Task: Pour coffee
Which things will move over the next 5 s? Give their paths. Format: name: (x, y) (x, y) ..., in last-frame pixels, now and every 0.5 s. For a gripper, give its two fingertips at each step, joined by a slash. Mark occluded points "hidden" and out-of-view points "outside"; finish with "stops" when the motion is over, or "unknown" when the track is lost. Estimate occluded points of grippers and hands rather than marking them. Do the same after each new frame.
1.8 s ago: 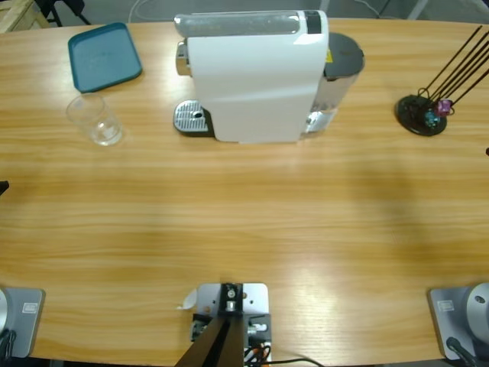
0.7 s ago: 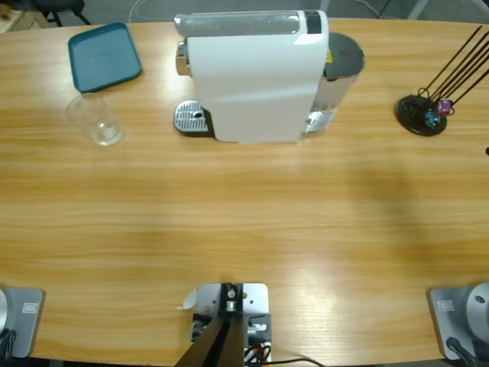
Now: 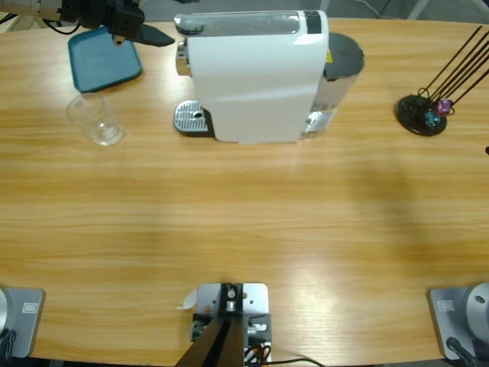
purple coffee capsule: (444, 108) (444, 108) (444, 108) (444, 108) (444, 108) (444, 108) (444, 108) (444, 108) (444, 108) (444, 107) (452, 98)
silver coffee machine lever: (237, 24) (237, 24) (281, 11) (294, 8) stops
robot's left gripper: (166, 23)/(172, 11) (169, 17)/(169, 17) outside outside outside/(28, 154) (4, 134)/(31, 198) (3, 131)/(33, 191) (5, 126)/(35, 186) (8, 125)/(39, 183) (9, 125)/(39, 183) (10, 134)/(39, 191)
robot's right gripper: outside outside outside outside (463, 104)/outside (443, 112)/(483, 114) (440, 114)/(471, 115) (441, 114)/(467, 115) (444, 112)/(461, 113) (448, 113)/(452, 113) (449, 112)/(449, 112)

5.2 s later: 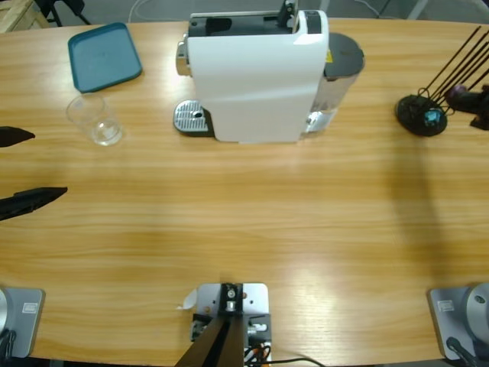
purple coffee capsule: (457, 93) hidden hidden (220, 7) (213, 6) (209, 9) hidden hidden hidden hidden hidden
robot's left gripper: (11, 140)/(40, 195) (11, 142)/(40, 197) (18, 152)/(43, 210) (28, 162)/(49, 220) (28, 164)/(49, 222) (25, 163)/(48, 218) (24, 163)/(46, 218) (23, 163)/(46, 219) (22, 164)/(45, 219) (14, 168)/(37, 223) (11, 167)/(34, 223)
robot's right gripper: (463, 104)/(463, 104) outside outside outside outside outside (223, 5)/(223, 5) (220, 42)/outside (217, 8)/(217, 8) outside outside

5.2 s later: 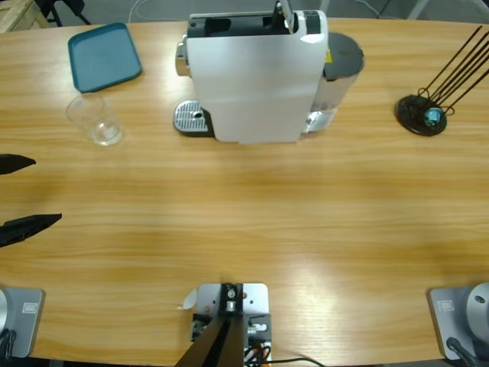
clear glass cup: (95, 119) (95, 119) (95, 119) (95, 119) (95, 119) (95, 119) (95, 119) (95, 119) (95, 120) (110, 113) (128, 104)
silver coffee machine lever: (287, 6) (270, 6) (241, 13) (236, 21) stops
robot's left gripper: (11, 167)/(34, 223) (11, 167)/(34, 223) (3, 160)/(29, 211) (3, 160)/(29, 211) outside/(10, 192) outside/(46, 128) (44, 102)/(82, 123) (65, 105)/(99, 123) (93, 115)/(93, 115) (108, 101)/(108, 101) (119, 77)/(119, 77)
robot's right gripper: outside outside outside (198, 29)/(198, 29) (197, 34)/(258, 11) (360, 32)/outside (380, 76)/(442, 26) (352, 81)/(413, 33) (338, 81)/(398, 37) (430, 80)/outside outside

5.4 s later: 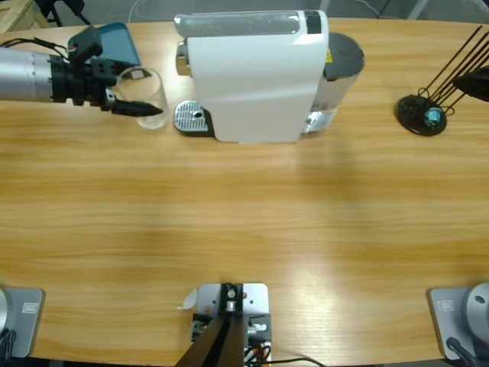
clear glass cup: (142, 96) (169, 99) (177, 99) (181, 98) stops
robot's left gripper: (142, 89)/(142, 89) (170, 94)/(170, 94) (179, 87)/(179, 87) (179, 70)/(187, 108) (178, 75)/(186, 113) (147, 72)/(156, 110) (72, 89)/(94, 125) (43, 110)/(69, 145) (36, 108)/(63, 145) (35, 103)/(63, 140) (36, 104)/(64, 141)
robot's right gripper: (486, 81)/outside (487, 79)/outside (487, 79)/outside (487, 79)/outside (487, 79)/outside (487, 78)/outside outside outside outside outside outside

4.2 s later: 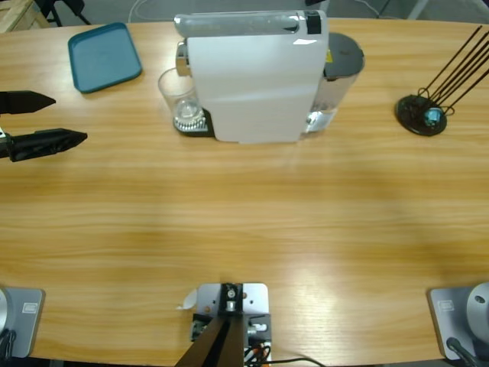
robot's left gripper: (35, 104)/(63, 141) (36, 103)/(64, 140) (37, 105)/(64, 141) (38, 105)/(66, 141) (42, 107)/(69, 143) (46, 108)/(73, 144) (51, 110)/(78, 146) (52, 112)/(79, 148) (62, 120)/(88, 158) (63, 119)/(89, 157) (69, 123)/(94, 159)
robot's right gripper: outside outside outside outside outside outside outside outside (407, 53)/(453, 33) (385, 152)/(423, 113) (393, 153)/(430, 111)

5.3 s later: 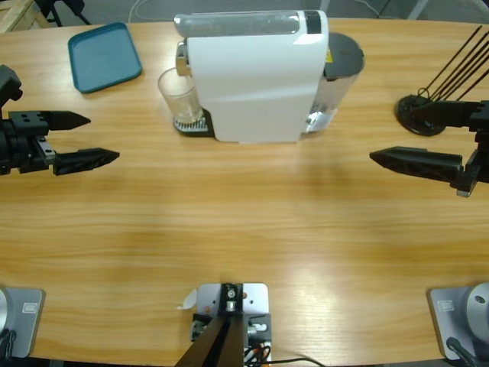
robot's left gripper: (73, 123)/(98, 158) (77, 121)/(104, 151) (47, 105)/(79, 142) (34, 100)/(64, 144) (26, 105)/(56, 150) (26, 103)/(55, 149) (35, 103)/(64, 149) (57, 98)/(79, 152) (93, 80)/(101, 127) (130, 65)/(136, 104) (155, 58)/(160, 95)
robot's right gripper: (394, 157)/(432, 115) (397, 150)/(438, 112) (400, 145)/(442, 109) (402, 143)/(445, 110) (407, 144)/(450, 110) (409, 142)/(452, 109) (412, 142)/(455, 108) (411, 145)/(453, 109) (407, 150)/(449, 114) (390, 156)/(432, 122) (389, 156)/(431, 122)

